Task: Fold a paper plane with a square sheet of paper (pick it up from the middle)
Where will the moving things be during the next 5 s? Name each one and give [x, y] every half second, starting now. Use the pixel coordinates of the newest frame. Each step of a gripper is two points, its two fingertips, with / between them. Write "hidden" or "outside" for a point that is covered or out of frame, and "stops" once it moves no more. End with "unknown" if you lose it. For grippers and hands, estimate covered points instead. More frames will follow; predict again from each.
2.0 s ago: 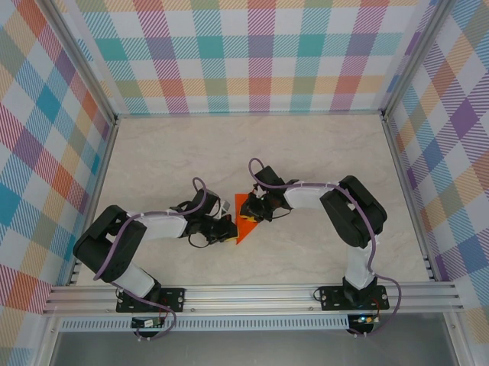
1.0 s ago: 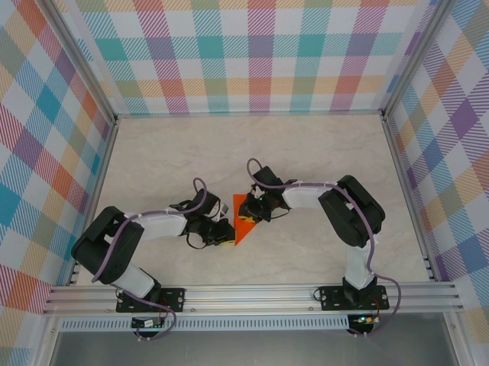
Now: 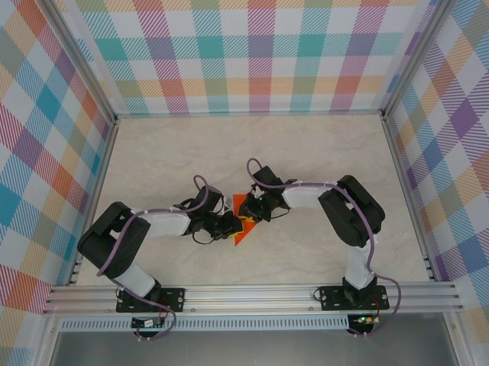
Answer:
robot's left gripper: [241, 232]/[243, 231] [237, 239]/[239, 238] [237, 231]/[239, 230] [242, 241]/[244, 240] [236, 247]/[238, 246] [227, 234]/[230, 233] [236, 228]/[238, 228] [233, 230]/[233, 230] stops
robot's right gripper: [240, 217]/[243, 219] [239, 217]/[243, 219] [239, 217]/[243, 219] [239, 217]/[243, 219] [239, 218]/[242, 220] [237, 218]/[241, 220] [237, 217]/[241, 220] [240, 216]/[244, 218] [237, 213]/[237, 214] [242, 212]/[242, 212] [251, 199]/[252, 199]

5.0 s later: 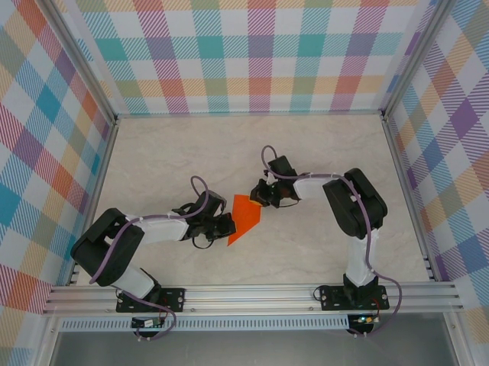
robot's left gripper: [233, 231]/[233, 231] [233, 231]/[233, 231] [233, 231]/[233, 231] [232, 232]/[232, 232] [238, 222]/[240, 221] [236, 233]/[237, 232] [222, 249]/[224, 248] [214, 235]/[221, 232] [225, 222]/[235, 219] stops
robot's right gripper: [251, 199]/[252, 200] [258, 188]/[259, 189] [240, 201]/[241, 201] [243, 212]/[244, 212] [243, 212]/[244, 212] [243, 212]/[244, 212] [244, 212]/[244, 212] [243, 215]/[245, 216] [256, 214]/[264, 217] [256, 218]/[262, 222] [253, 217]/[259, 221]

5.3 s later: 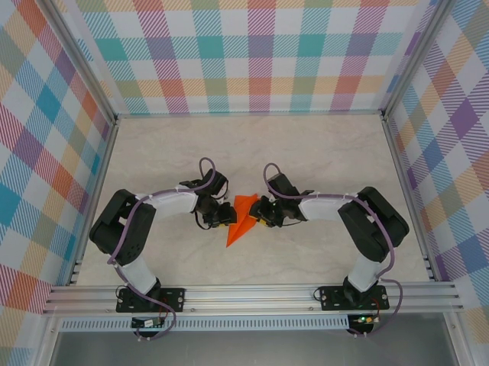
orange folded paper: [243, 217] [242, 216] [241, 215] [243, 213] [245, 218] [248, 225] [245, 227] [238, 226] [240, 226] [244, 226] [247, 226]
robot's left gripper: [228, 224]/[234, 222] [227, 224]/[233, 223] [227, 224]/[232, 222] [225, 222]/[231, 221] [195, 212]/[205, 208] [173, 221]/[186, 213] [174, 222]/[187, 213] [198, 229]/[212, 221] [211, 229]/[223, 221] [217, 226]/[230, 218] [219, 226]/[232, 218]
robot's right gripper: [250, 215]/[257, 220] [245, 209]/[252, 214] [241, 209]/[246, 212] [240, 208]/[241, 208] [274, 188]/[276, 188] [258, 210]/[261, 209] [220, 222]/[245, 217] [242, 212]/[247, 213] [240, 218]/[243, 219] [248, 218]/[252, 220] [252, 209]/[256, 211]

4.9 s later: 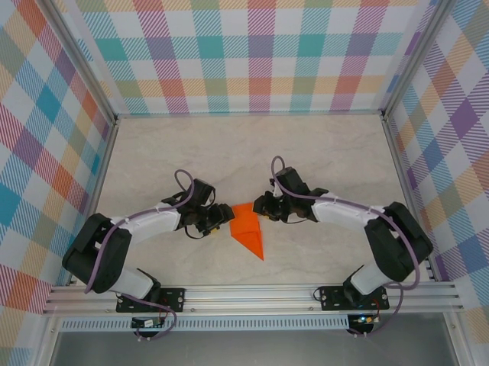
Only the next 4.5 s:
robot's left gripper: [219, 226]/[231, 218] [221, 225]/[233, 217] [221, 226]/[234, 218] [225, 224]/[238, 215] [228, 223]/[241, 214] [234, 220]/[243, 214] [237, 217]/[245, 211] [238, 219]/[247, 210] [238, 221]/[246, 211] [241, 216]/[242, 215]
robot's right gripper: [253, 211]/[258, 213] [245, 227]/[248, 228] [251, 233]/[254, 234] [255, 235]/[258, 237] stops

